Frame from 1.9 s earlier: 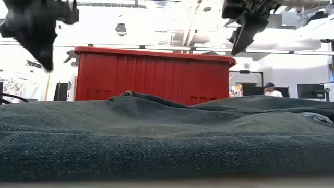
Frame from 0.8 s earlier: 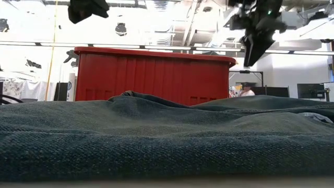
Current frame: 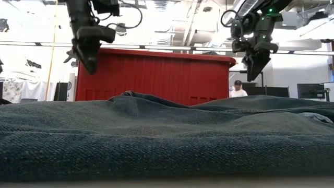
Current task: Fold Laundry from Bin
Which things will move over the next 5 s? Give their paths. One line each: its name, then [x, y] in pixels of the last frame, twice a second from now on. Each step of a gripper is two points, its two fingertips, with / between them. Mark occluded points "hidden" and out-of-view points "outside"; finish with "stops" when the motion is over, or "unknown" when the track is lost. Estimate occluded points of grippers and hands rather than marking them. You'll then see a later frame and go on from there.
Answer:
dark blue jeans: [167, 135] [167, 135] [167, 135] [167, 135] [167, 135] [167, 135] [167, 135] [167, 135] [167, 134] [168, 132] [168, 121]
robot's left gripper: [93, 74]/[95, 72] [73, 100]/[71, 102] [74, 102]/[74, 104] [70, 105]/[73, 107] [60, 121]/[61, 123] [60, 119]/[60, 119] [60, 118]/[60, 119] [60, 118]/[60, 119] [61, 112]/[61, 112] [65, 106]/[65, 106] [83, 75]/[83, 75]
robot's right gripper: [254, 79]/[251, 81] [254, 79]/[251, 81] [253, 79]/[251, 81] [252, 79]/[250, 81] [253, 79]/[251, 81] [268, 102]/[267, 103] [280, 101]/[275, 102] [286, 108]/[282, 108] [276, 100]/[276, 100] [275, 85]/[275, 85] [277, 66]/[277, 66]

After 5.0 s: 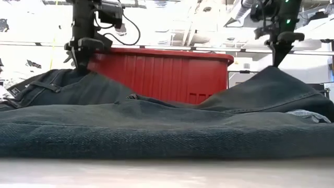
dark blue jeans: [168, 121] [168, 116] [164, 106] [156, 101] [148, 95] [155, 95] [154, 94] [145, 95] stops
robot's left gripper: [83, 75]/[83, 75] [69, 68]/[69, 68] [85, 31]/[85, 31] [79, 4]/[79, 4] outside [72, 13]/[72, 13] [65, 33]/[65, 33] stops
robot's right gripper: [277, 66]/[277, 66] [282, 47]/[282, 47] [281, 16]/[281, 16] outside [277, 32]/[277, 32] [293, 52]/[293, 52] [305, 41]/[305, 41] [301, 38]/[301, 38] [280, 68]/[277, 66] [277, 80]/[274, 82] [275, 94]/[271, 96]

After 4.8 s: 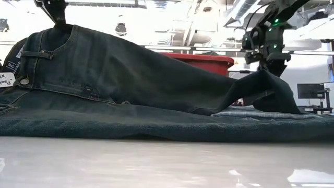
dark blue jeans: [145, 95] [146, 95] [149, 94] [154, 92] [157, 92] [158, 93] [162, 90] [167, 85] [171, 100] [175, 115] [175, 116]
robot's left gripper: [66, 32]/[66, 32] [67, 32]/[67, 32] [65, 31]/[65, 31] [69, 24]/[69, 24] [56, 36]/[56, 36] [34, 30]/[34, 30] outside outside outside outside [37, 55]/[32, 53]
robot's right gripper: [274, 88]/[269, 90] [276, 96]/[276, 96] [282, 56]/[281, 56] [291, 42]/[291, 42] [290, 39]/[289, 39] outside outside outside outside outside outside

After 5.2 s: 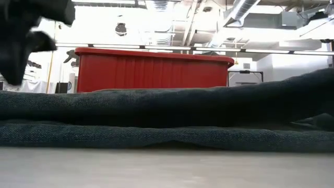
dark blue jeans: [175, 116] [183, 114] [173, 121] [173, 121] [173, 121] [173, 121] [173, 121] [176, 121] [191, 111] [201, 101] [203, 100]
robot's left gripper: [15, 85]/[15, 85] outside outside outside outside outside outside outside outside outside outside
robot's right gripper: outside outside outside outside outside outside outside outside [275, 28]/[276, 28] [191, 28]/[192, 29] [230, 32]/[224, 41]

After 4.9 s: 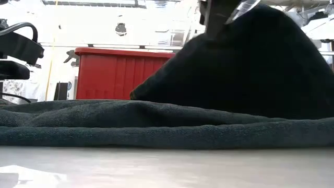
dark blue jeans: [202, 99] [204, 102] [206, 104] [206, 104] [206, 104] [206, 104] [206, 105] [184, 112] [170, 103] [162, 97] [154, 91]
robot's left gripper: outside [24, 44]/[24, 44] [146, 38]/[152, 28] [178, 87]/[185, 78] [192, 104]/[199, 96] [195, 105]/[202, 98] [206, 110]/[206, 110] [171, 49]/[171, 49] [130, 28]/[130, 27] outside outside
robot's right gripper: [212, 33]/[210, 40] [307, 3]/[269, 31] outside/[300, 10] outside/[300, 10] outside/[301, 6] outside/[294, 6] outside/[298, 5] outside outside/[305, 11] [299, 8]/[307, 15] [279, 34]/[281, 34]

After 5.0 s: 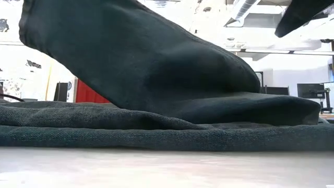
robot's right gripper: [279, 34]/[281, 34] [247, 60]/[244, 55] [227, 69]/[224, 64] [236, 77]/[235, 77] [230, 65]/[229, 65] [239, 65]/[238, 64] [253, 62]/[246, 60] [284, 58]/[253, 56] [263, 29]/[249, 42] [250, 87]/[246, 92] [245, 97]/[242, 100]

